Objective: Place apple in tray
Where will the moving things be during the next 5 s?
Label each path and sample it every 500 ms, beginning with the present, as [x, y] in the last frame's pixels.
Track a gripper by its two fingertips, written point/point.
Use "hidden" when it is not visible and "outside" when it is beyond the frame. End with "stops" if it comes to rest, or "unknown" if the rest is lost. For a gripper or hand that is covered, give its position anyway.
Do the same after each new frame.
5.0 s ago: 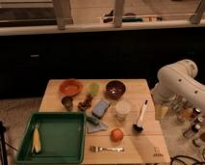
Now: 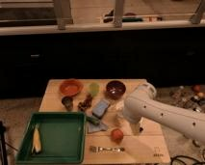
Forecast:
robot's right gripper: [135, 133]/[118, 113] [132, 133]/[116, 115] [130, 134]/[114, 116] [128, 135]/[112, 117] [127, 136]/[112, 118] [127, 137]/[112, 119] [127, 138]/[113, 119] [128, 139]/[114, 120] [127, 140]/[113, 122] [126, 142]/[111, 124] [126, 144]/[109, 127]

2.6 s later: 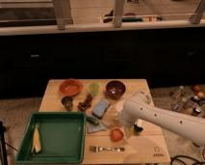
red apple: [117, 135] [117, 135] [117, 135] [117, 135] [117, 135] [115, 135] [111, 134] [107, 133] [103, 132] [99, 130] [95, 129]
robot's right gripper: [127, 138]/[112, 119] [127, 138]/[113, 120] [128, 139]/[114, 121] [127, 141]/[112, 122] [126, 142]/[110, 124] [125, 145]/[109, 127] [121, 142]/[113, 134] [119, 138]/[118, 137] [121, 137]/[120, 136] [119, 136]/[116, 133] [117, 138]/[105, 126]

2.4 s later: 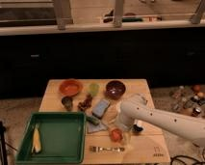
red apple: [116, 135] [112, 134] [108, 133] [104, 132] [100, 131] [95, 130] [91, 128] [87, 127] [83, 126] [79, 125] [75, 124]
robot's right gripper: [126, 144]/[109, 127] [121, 142]/[113, 133] [119, 138]/[118, 137] [121, 138]/[120, 136] [119, 135]/[118, 134] [118, 138]/[107, 127] [107, 133]/[100, 127] [98, 129]/[95, 127] [89, 127]/[86, 125] [82, 126]/[78, 124] [76, 126]/[72, 124]

